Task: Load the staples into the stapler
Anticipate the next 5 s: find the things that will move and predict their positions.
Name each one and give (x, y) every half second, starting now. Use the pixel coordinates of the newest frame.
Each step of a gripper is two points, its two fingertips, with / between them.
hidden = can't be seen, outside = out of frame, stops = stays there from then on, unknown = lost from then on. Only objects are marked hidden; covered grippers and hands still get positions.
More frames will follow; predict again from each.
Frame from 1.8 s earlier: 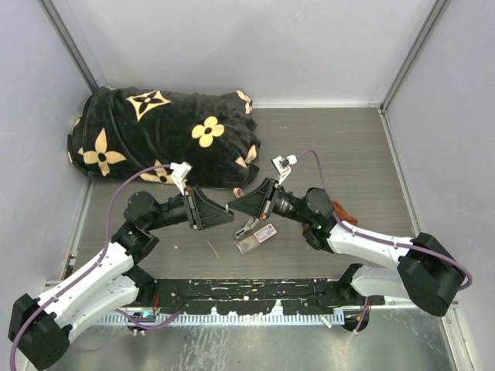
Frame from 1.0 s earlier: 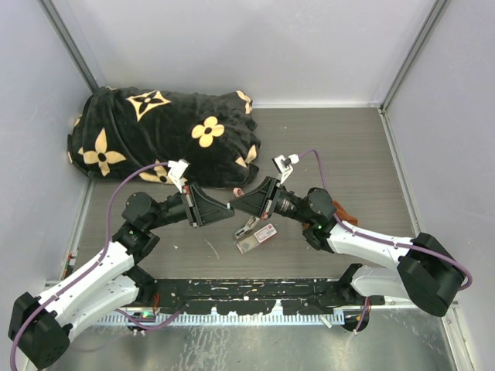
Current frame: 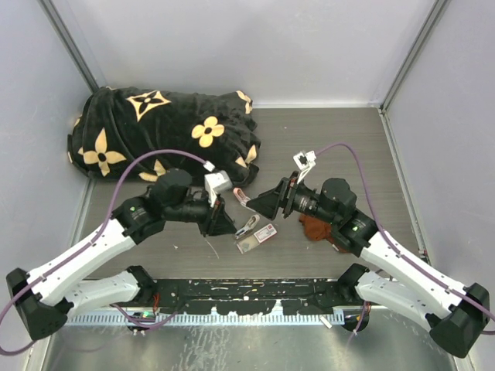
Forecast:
small silver staple strip: hidden hidden hidden hidden hidden (247, 243) (250, 239) (254, 234) (260, 231) stops
robot's left gripper: (235, 226)/(237, 229) (246, 248)/(247, 252) (247, 255)/(247, 258) (247, 256)/(247, 260) (247, 255)/(247, 258) (227, 227)/(236, 253) (213, 239)/(229, 237) (224, 230)/(240, 225) (244, 201)/(260, 209) (258, 209)/(266, 221) (255, 217)/(258, 222)
robot's right gripper: (247, 202)/(259, 195) (257, 244)/(260, 227) (248, 264)/(246, 246) (246, 256)/(245, 246) (246, 254)/(246, 249) (247, 245)/(247, 240) (251, 236)/(252, 232) (255, 234)/(256, 230) (259, 233)/(260, 229) stops

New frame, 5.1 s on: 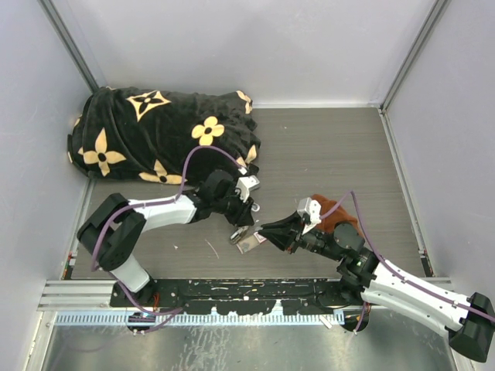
small silver staple strip: (258, 229) (252, 229) (251, 227) (252, 226) (252, 226) (252, 226) (251, 226) (239, 227) (226, 223) (220, 224) (218, 228)
beige mini stapler: (241, 232) (218, 224) (217, 232) (218, 234) (218, 234) (218, 234) (220, 235) (215, 227) (211, 225) stops
robot's left gripper: (250, 218)/(253, 222) (214, 207)/(220, 207) (207, 221)/(213, 218) (199, 223)/(220, 215) (204, 213)/(224, 214) (210, 218)/(222, 220) (213, 222)/(216, 223) (205, 214)/(208, 214) (201, 216)/(204, 216) stops
robot's right gripper: (258, 230)/(260, 226) (252, 230)/(253, 226) (252, 227)/(254, 223) (253, 226)/(255, 222) (252, 227)/(254, 223) (252, 227)/(254, 223) (251, 227)/(253, 223) (238, 231)/(240, 228) (224, 221)/(226, 217) (218, 224)/(220, 220) (218, 229)/(220, 225)

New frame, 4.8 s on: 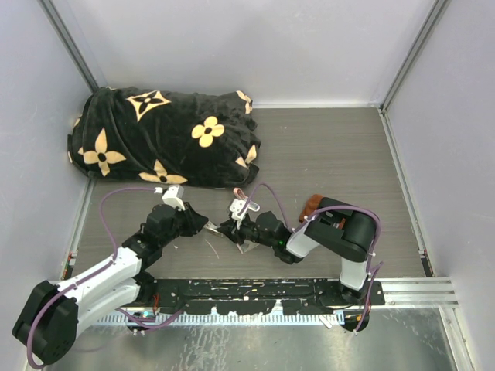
robot's right gripper: (218, 228)/(219, 225) (217, 229)/(219, 226) (217, 229)/(219, 225) (216, 228)/(218, 224) (216, 228)/(218, 224) (219, 232)/(227, 219) (212, 207)/(221, 198) (216, 224)/(225, 215) stops

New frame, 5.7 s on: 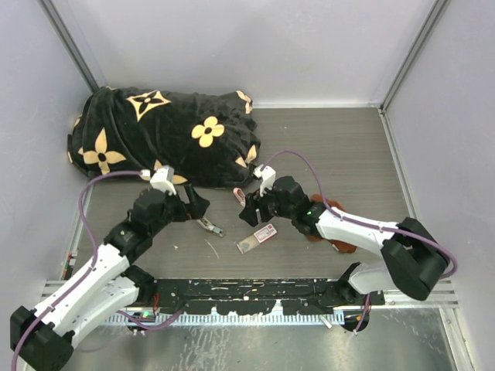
robot's left gripper: (184, 202)/(208, 201) (181, 179)/(206, 181) (164, 185)/(192, 188) stops
robot's right gripper: (240, 216)/(253, 206) (250, 245)/(258, 236) (245, 244)/(252, 234) (238, 240)/(244, 232) (236, 244)/(242, 234) (237, 245)/(243, 235) (238, 242)/(244, 234) (241, 237)/(245, 232) (242, 236)/(247, 230) stops

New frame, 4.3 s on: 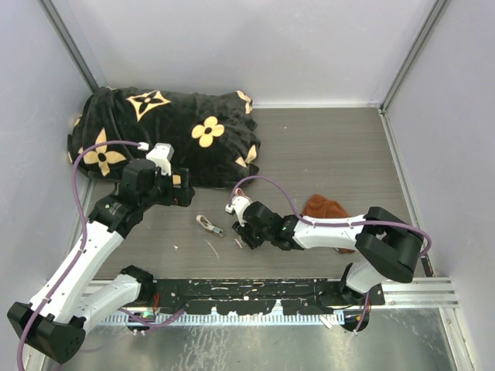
robot's right gripper: (243, 239)/(248, 232) (245, 238)/(249, 233) (245, 239)/(250, 233) (244, 237)/(247, 233) (247, 233)/(249, 229) (256, 229)/(259, 226) (257, 232)/(263, 226) (257, 231)/(265, 224) (256, 233)/(264, 228) stops

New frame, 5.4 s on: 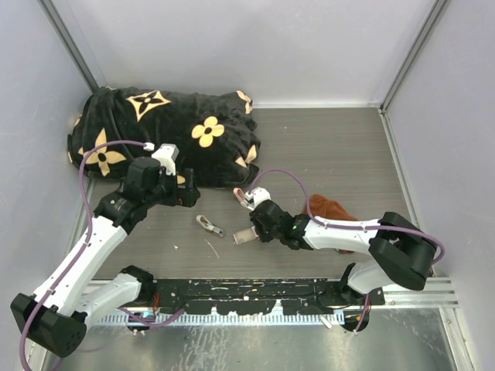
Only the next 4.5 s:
pink mini stapler: (246, 199) (246, 199) (246, 200) (246, 200) (247, 201) (245, 203) (244, 206) (247, 211) (249, 215) (249, 216)
robot's left gripper: (173, 190)/(199, 193) (192, 190)/(215, 189) (216, 186)/(232, 185) (231, 189)/(243, 189) (237, 192)/(244, 192) (241, 192)/(242, 192) (241, 199)/(243, 200) (244, 202)/(246, 203) stops
robot's right gripper: (257, 230)/(261, 228) (260, 226)/(264, 224) (260, 228)/(263, 226) (261, 229)/(265, 227) (262, 230)/(265, 228) (262, 228)/(265, 226) (261, 228)/(264, 226) (255, 225)/(257, 223) (252, 220)/(255, 218) (252, 219)/(255, 217)

